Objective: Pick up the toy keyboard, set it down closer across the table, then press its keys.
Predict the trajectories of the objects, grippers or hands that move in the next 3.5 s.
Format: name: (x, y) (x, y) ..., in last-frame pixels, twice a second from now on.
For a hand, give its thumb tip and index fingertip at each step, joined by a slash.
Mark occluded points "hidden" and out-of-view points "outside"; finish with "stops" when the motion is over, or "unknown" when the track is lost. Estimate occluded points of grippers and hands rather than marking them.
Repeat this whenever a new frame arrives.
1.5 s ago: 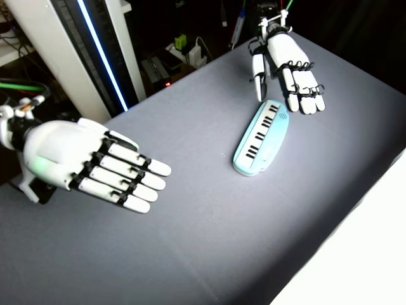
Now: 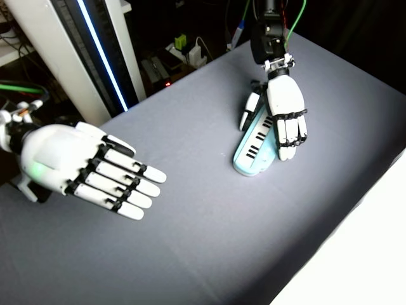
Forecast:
light blue toy keyboard: (261, 138) (257, 137) (230, 144) (200, 167) (197, 177) stops
left robot hand: (134, 153)/(165, 178) (131, 155)/(162, 180) (126, 151)/(154, 173) (123, 136)/(150, 155) (131, 134)/(162, 152) (151, 138)/(187, 157) (161, 143)/(189, 167) (154, 145)/(185, 169)
right robot hand: (242, 130)/(283, 159) (240, 128)/(275, 157) (215, 129)/(238, 161) (188, 146)/(194, 186) (202, 140)/(212, 175) (250, 103)/(288, 118) (262, 94)/(307, 100) (264, 93)/(310, 97)

